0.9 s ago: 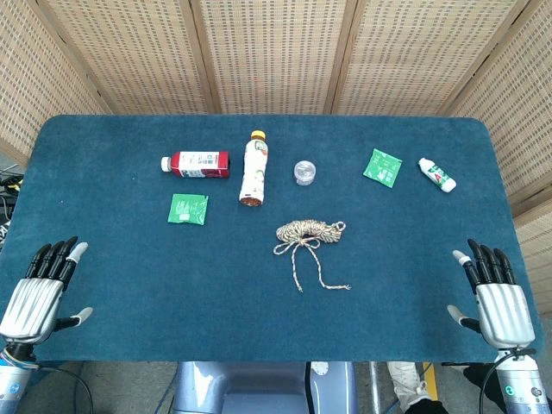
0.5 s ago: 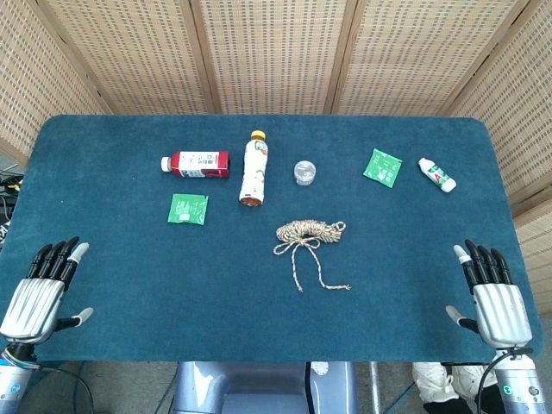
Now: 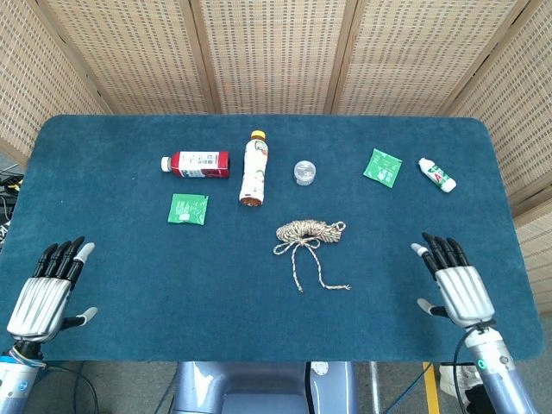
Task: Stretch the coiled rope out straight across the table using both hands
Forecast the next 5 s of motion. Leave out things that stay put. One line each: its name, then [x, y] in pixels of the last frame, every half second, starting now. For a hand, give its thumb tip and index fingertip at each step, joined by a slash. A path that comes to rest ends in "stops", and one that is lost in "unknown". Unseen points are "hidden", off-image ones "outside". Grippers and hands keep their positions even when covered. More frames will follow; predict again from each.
left robot hand: [96, 309]/[93, 244] [100, 307]/[99, 243] [103, 307]/[103, 244] [104, 308]/[105, 245] [106, 308]/[108, 245] [111, 305]/[116, 243] [143, 292]/[158, 237] [215, 280]/[239, 248] [261, 278]/[287, 256] [282, 279]/[301, 265] [296, 282]/[312, 271]
right robot hand: [418, 300]/[412, 245] [361, 277]/[359, 261] [346, 287]/[343, 274] [343, 290]/[340, 279] [340, 291]/[338, 283] [340, 287]/[339, 282] [343, 278]/[342, 273] [347, 269]/[346, 265] [351, 261]/[351, 257] [357, 257]/[356, 252] [360, 255]/[359, 251]

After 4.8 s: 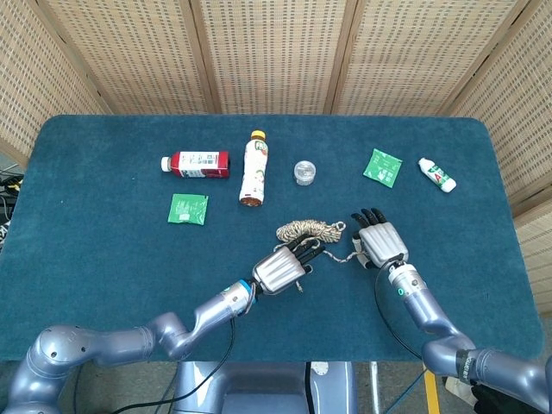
coiled beige rope: [311, 236] [312, 236] [312, 235] [312, 235] [312, 235] [312, 235] [312, 234] [300, 235] [276, 237] [259, 238] [262, 250]
left robot hand: [293, 281]/[310, 270] [300, 284]/[315, 274] [305, 286]/[318, 277] [306, 285]/[318, 279] [306, 284]/[315, 280] [301, 280]/[310, 276] [277, 265]/[285, 260] [212, 240]/[219, 233] [153, 228]/[157, 222] [127, 231]/[132, 213] [122, 242]/[133, 183]
right robot hand: [360, 255]/[359, 251] [361, 255]/[360, 250] [363, 254]/[362, 250] [364, 254]/[363, 250] [365, 254]/[364, 250] [366, 254]/[365, 250] [368, 252]/[367, 248] [379, 248]/[378, 244] [399, 245]/[399, 241] [414, 248]/[413, 234] [410, 257]/[406, 202]

